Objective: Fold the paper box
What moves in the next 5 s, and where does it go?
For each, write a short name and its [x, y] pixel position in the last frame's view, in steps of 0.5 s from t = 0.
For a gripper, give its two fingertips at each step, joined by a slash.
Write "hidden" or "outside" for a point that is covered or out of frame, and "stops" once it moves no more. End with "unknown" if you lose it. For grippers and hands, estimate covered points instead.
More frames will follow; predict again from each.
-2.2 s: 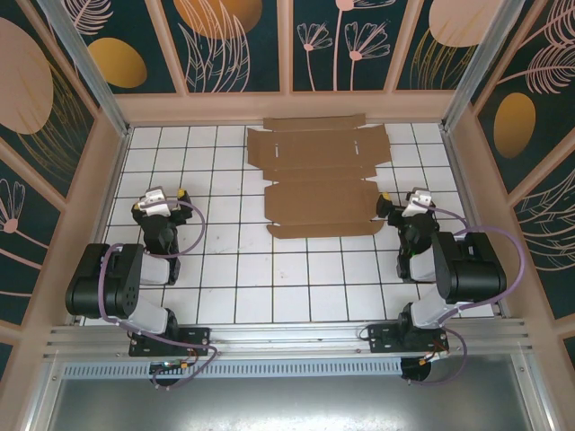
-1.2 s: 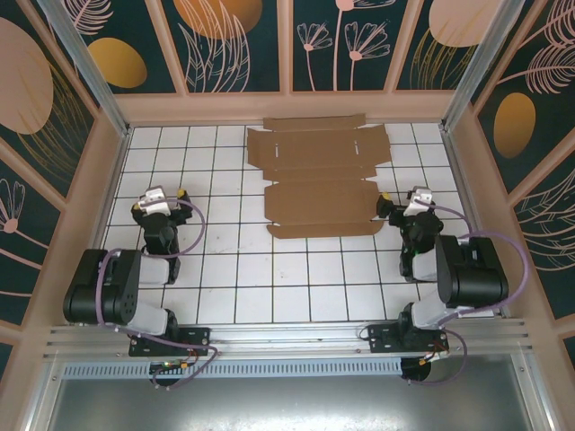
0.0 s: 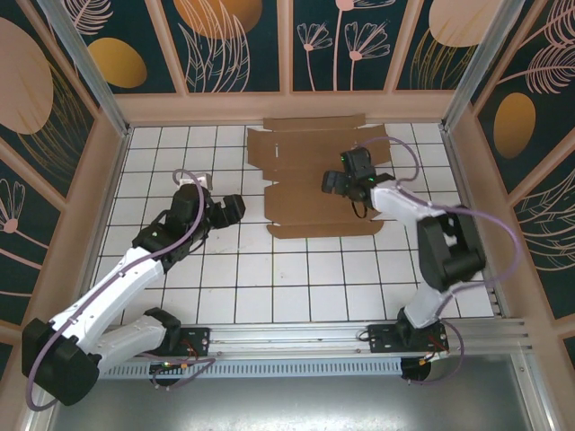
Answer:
flat brown cardboard box: [321, 177] [312, 187] [301, 200] [298, 208] [297, 210] [291, 209] [284, 207] [277, 205] [272, 208] stops
robot's left gripper: [211, 207]/[238, 200] [215, 208]/[239, 202] [233, 186]/[260, 178] [278, 171]/[288, 168] [282, 189]/[287, 188] [277, 187]/[283, 185] [279, 183]/[286, 181] [249, 184]/[261, 179] [231, 208]/[240, 202] [232, 183]/[242, 176] [242, 207]/[250, 199]
robot's right gripper: [331, 182]/[360, 188] [320, 195]/[346, 195] [302, 228]/[327, 222] [301, 215]/[326, 212] [314, 186]/[336, 189] [317, 196]/[334, 197] [291, 227]/[309, 228] [302, 170]/[319, 169] [304, 209]/[318, 206] [309, 187]/[329, 187] [329, 169]/[350, 172]

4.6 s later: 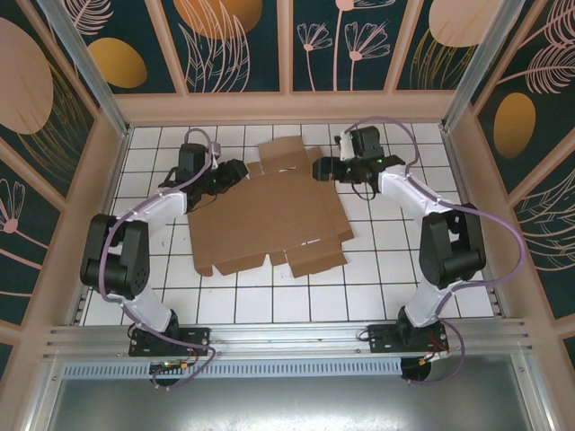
flat brown cardboard box: [268, 210] [268, 210] [267, 210] [267, 210] [268, 210] [271, 208] [275, 201] [281, 187] [272, 189] [274, 192] [276, 195]
robot's left gripper: [238, 177]/[246, 170] [241, 207]/[249, 199] [241, 207]/[249, 199] [241, 207]/[249, 199] [242, 207]/[250, 199] [243, 207]/[251, 199] [243, 206]/[250, 198] [234, 206]/[244, 197] [235, 213]/[243, 206] [239, 215]/[246, 207] [212, 188]/[223, 179]
robot's right gripper: [315, 172]/[336, 173] [327, 177]/[346, 180] [322, 193]/[329, 195] [323, 196]/[324, 195] [324, 194]/[331, 193] [320, 195]/[329, 198] [321, 198]/[323, 199] [324, 168]/[326, 168] [289, 161]/[295, 158] [250, 183]/[257, 179] [256, 189]/[263, 185]

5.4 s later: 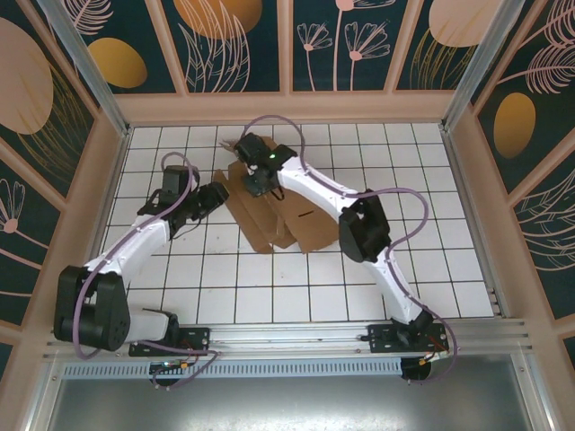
flat brown cardboard box: [278, 198] [270, 202] [288, 198] [293, 206] [286, 220] [274, 238] stops
robot's left gripper: [214, 201]/[225, 193] [232, 215]/[240, 208] [239, 226]/[246, 220] [251, 234]/[260, 228] [277, 254]/[288, 252] [273, 191]/[282, 188] [274, 192]/[276, 192] [270, 203]/[272, 202] stops
robot's right gripper: [255, 188]/[262, 184] [282, 161]/[289, 160] [308, 149]/[330, 144] [315, 183]/[336, 182] [297, 189]/[315, 187] [286, 206]/[300, 202] [314, 164]/[326, 165] [321, 168]/[335, 173] [324, 171]/[331, 173] [305, 164]/[307, 164] [316, 173]/[320, 174]

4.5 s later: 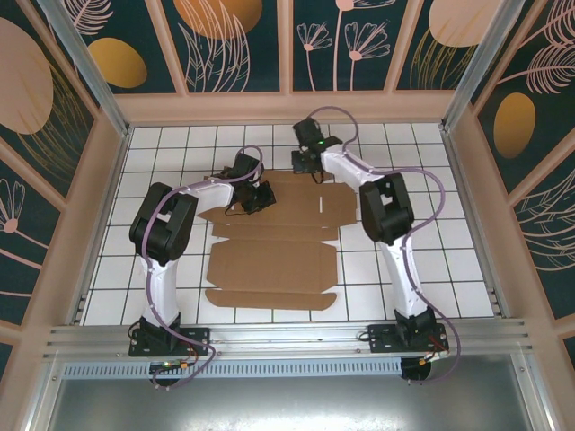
flat brown cardboard box: [274, 238] [274, 238] [274, 238] [275, 234] [276, 230] [277, 228] stops
robot's right gripper: [303, 165]/[305, 165] [319, 173]/[324, 173] [347, 186]/[360, 192] [337, 194]/[344, 200] [334, 197]/[335, 198] [314, 182]/[320, 182] [302, 189]/[308, 188] [333, 178]/[335, 177] [321, 172]/[326, 171] [323, 179]/[323, 179] [322, 171]/[333, 168]

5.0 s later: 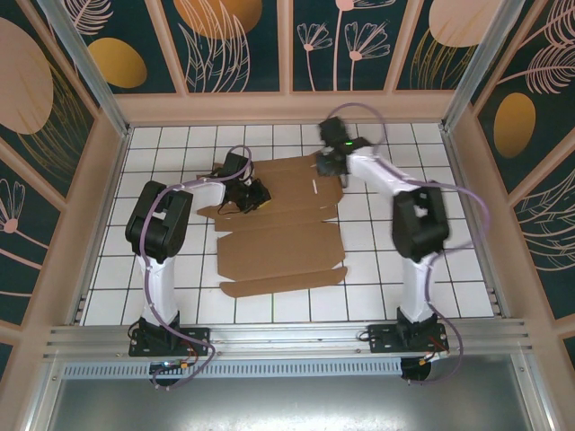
robot's left gripper: [267, 201]/[269, 200] [267, 201]/[269, 199] [267, 201]/[269, 199] [265, 199]/[267, 197] [266, 199]/[268, 198] [262, 178]/[268, 174] [191, 180]/[202, 167] [201, 177]/[214, 164] [215, 159]/[231, 151] [214, 167]/[227, 161] [220, 165]/[229, 160]
robot's right gripper: [324, 168]/[335, 166] [329, 201]/[342, 205] [324, 211]/[333, 214] [315, 211]/[318, 210] [310, 213]/[316, 210] [299, 172]/[322, 169] [270, 202]/[294, 193] [272, 207]/[297, 199] [279, 212]/[304, 205] stops

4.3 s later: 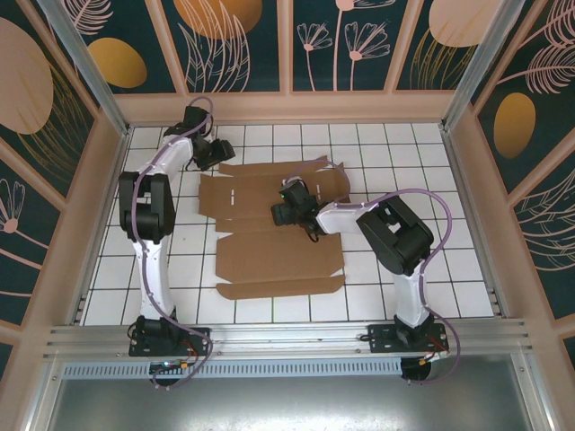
robot's left gripper: [214, 164]/[229, 156] [219, 166]/[228, 161] [224, 161]/[232, 155] [242, 163]/[250, 157] [225, 153]/[235, 147] [201, 187]/[214, 179] [212, 192]/[221, 186] [220, 186]/[221, 186] [230, 184]/[235, 182] [245, 187]/[262, 183] [210, 176]/[227, 170]

